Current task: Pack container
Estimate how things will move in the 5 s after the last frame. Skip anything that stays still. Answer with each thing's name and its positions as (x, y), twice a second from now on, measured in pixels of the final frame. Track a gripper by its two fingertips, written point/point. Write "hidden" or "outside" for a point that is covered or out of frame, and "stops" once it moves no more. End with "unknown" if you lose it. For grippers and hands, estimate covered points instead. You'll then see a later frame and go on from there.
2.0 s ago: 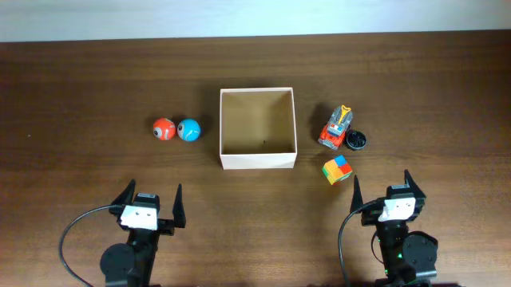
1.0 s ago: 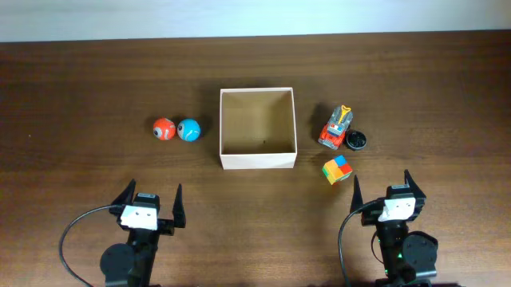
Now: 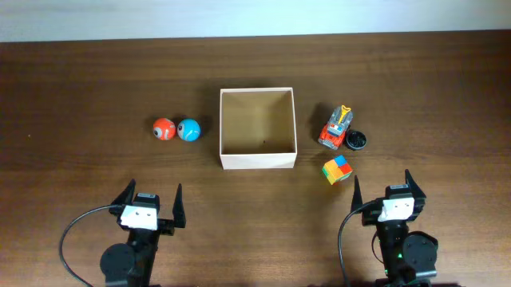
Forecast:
robot's right gripper: (357, 177)/(401, 172) (356, 178)/(399, 172) (342, 182)/(382, 171) (337, 185)/(375, 172) (347, 177)/(388, 168) (347, 140)/(390, 135) (332, 162)/(370, 161) (320, 171)/(354, 159) (327, 175)/(360, 162) (325, 175)/(354, 164) (333, 172)/(345, 168)

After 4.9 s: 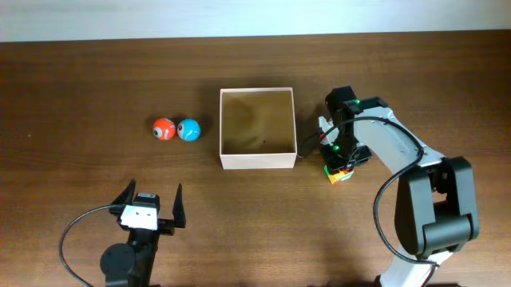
multicolored puzzle cube: (339, 170) (341, 150) (299, 108) (255, 125) (265, 128) (270, 135) (272, 138) stops
robot's right gripper: (332, 172)/(346, 167) (336, 164)/(349, 160) (291, 110)/(306, 105) (247, 128)/(261, 124) (257, 129)/(273, 126) (263, 131)/(279, 128) (261, 136)/(284, 132) (276, 83)/(317, 81) (329, 86)/(367, 97) (325, 108)/(360, 122) (322, 114)/(355, 126)

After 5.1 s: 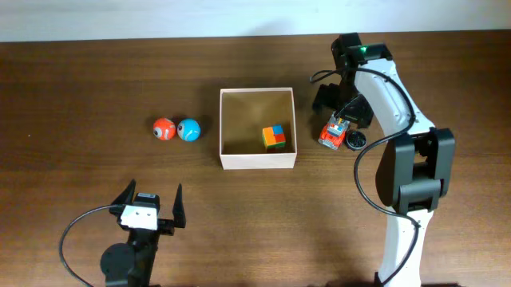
red and gray toy truck: (335, 128) (335, 128) (337, 128) (340, 123) (295, 86) (273, 98) (253, 119) (246, 126) stops
robot's right gripper: (321, 113)/(355, 125) (321, 120)/(351, 130) (331, 121)/(349, 128) (335, 114)/(349, 120) (283, 78)/(301, 81) (261, 89)/(279, 93) (259, 93)/(276, 101) (270, 79)/(304, 95) (336, 87)/(374, 99) (341, 148)/(377, 153) (337, 142)/(371, 144)

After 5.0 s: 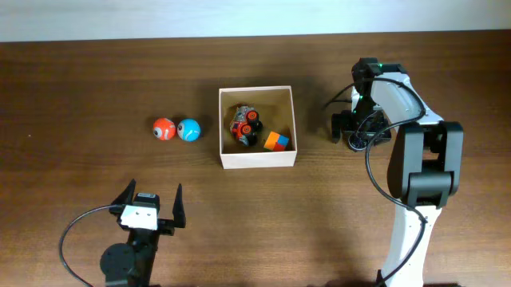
black round disc: (358, 141) (360, 141) (363, 140) (343, 139) (307, 138) (271, 136) (264, 136) stops
robot's right gripper: (337, 142)/(371, 144) (345, 143)/(373, 145) (353, 144)/(367, 145) (340, 103)/(358, 103) (256, 106)/(277, 101) (264, 107)/(292, 102) (303, 72)/(348, 70) (369, 139)/(426, 136) (394, 174)/(444, 188) (435, 161)/(472, 191) (426, 162)/(459, 191)

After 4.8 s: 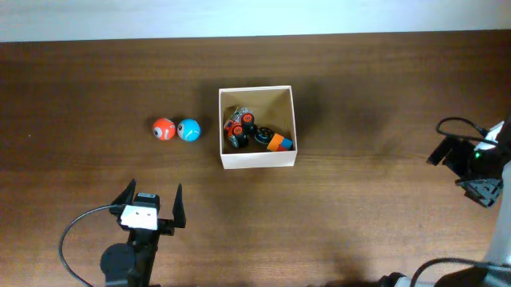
robot's left gripper: (136, 180)/(179, 185) (136, 180)/(178, 185) (134, 167)/(181, 178) (141, 112)/(189, 139) (146, 74)/(184, 85) (139, 119)/(176, 114) (128, 112)/(166, 106) (129, 114)/(166, 107) (136, 116)/(171, 110) (141, 126)/(175, 120) (140, 129)/(175, 122)

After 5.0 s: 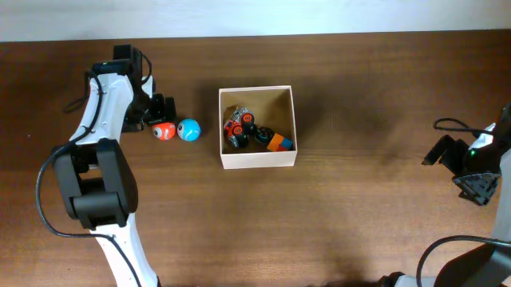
orange-red ball: (164, 129) (164, 129) (164, 129) (158, 125) (160, 115) (201, 97) (242, 114) (250, 103) (265, 109) (270, 112) (275, 110)
robot's left gripper: (140, 129)/(175, 122) (141, 129)/(175, 122) (144, 132)/(177, 126) (152, 131)/(168, 129) (145, 108)/(161, 105) (206, 89)/(224, 91) (220, 86)/(257, 97) (180, 89)/(219, 94) (136, 101)/(177, 97) (157, 119)/(194, 114) (170, 128)/(204, 124)

